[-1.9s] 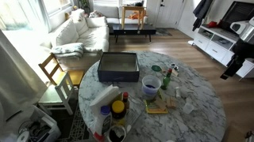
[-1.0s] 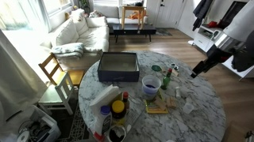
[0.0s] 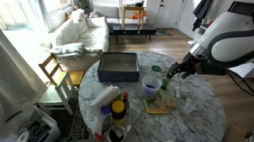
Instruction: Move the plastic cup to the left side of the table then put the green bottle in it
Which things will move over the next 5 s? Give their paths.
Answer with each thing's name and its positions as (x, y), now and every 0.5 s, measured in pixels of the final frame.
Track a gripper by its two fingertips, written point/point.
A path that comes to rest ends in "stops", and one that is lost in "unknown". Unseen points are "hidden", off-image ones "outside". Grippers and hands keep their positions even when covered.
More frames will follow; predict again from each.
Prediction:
clear plastic cup with blue inside: (151, 87) (151, 87) (151, 87) (151, 87) (149, 85) (150, 84) (151, 85) (148, 91) (144, 94) (141, 96) (140, 98)
gripper: (182, 78)/(170, 78) (176, 81)/(163, 80) (169, 84)/(157, 81) (163, 86)/(157, 85) (158, 85)/(157, 85) (158, 81)/(157, 81) (162, 79)/(162, 79) (156, 84)/(156, 85) (149, 87)/(149, 87) (147, 89)/(147, 89) (146, 89)/(145, 90)

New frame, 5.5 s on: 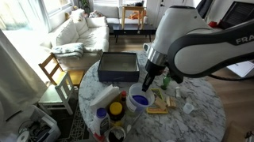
clear plastic cup with blue inside: (139, 99) (137, 103) (134, 107) (132, 110) stops
gripper: (145, 88)/(144, 90) (149, 82)/(146, 89) (149, 84)/(149, 84) (149, 79)/(148, 81) (147, 77)/(143, 82) (148, 77)/(143, 82) (163, 67)/(153, 73) (174, 64)/(164, 69) (179, 64)/(170, 70) (176, 66)/(168, 71) (171, 73)/(167, 76)

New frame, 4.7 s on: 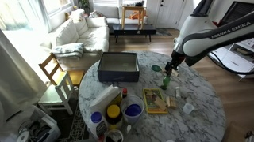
green bottle with red cap: (166, 80) (164, 79) (163, 78) (160, 78) (152, 79) (145, 80) (137, 82) (136, 94) (134, 103) (134, 104) (135, 105)
gripper: (174, 69)/(167, 74) (170, 75)/(168, 76) (169, 73)/(166, 75) (165, 70)/(162, 72) (155, 71)/(153, 74) (147, 68)/(146, 71) (141, 69)/(141, 73) (135, 84)/(136, 89) (136, 91)/(138, 96) (137, 92)/(139, 97) (134, 79)/(139, 92)

